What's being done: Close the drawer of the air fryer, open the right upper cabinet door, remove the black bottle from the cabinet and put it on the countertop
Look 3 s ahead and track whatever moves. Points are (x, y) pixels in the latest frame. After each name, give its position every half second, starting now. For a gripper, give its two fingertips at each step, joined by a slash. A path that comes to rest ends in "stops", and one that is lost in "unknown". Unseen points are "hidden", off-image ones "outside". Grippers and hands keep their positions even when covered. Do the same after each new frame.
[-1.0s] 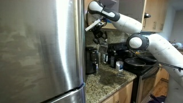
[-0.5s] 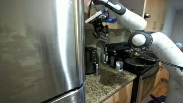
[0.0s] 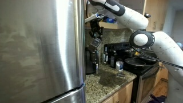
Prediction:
black bottle: (95, 43) (94, 45) (93, 49) (90, 58) (92, 67) (94, 75) (96, 76)
gripper: (101, 40)/(96, 42) (99, 40)/(96, 40) (100, 43)/(96, 43) (95, 53)/(92, 54) (97, 60)/(94, 61) (100, 69)/(98, 70) (102, 68)/(101, 69)

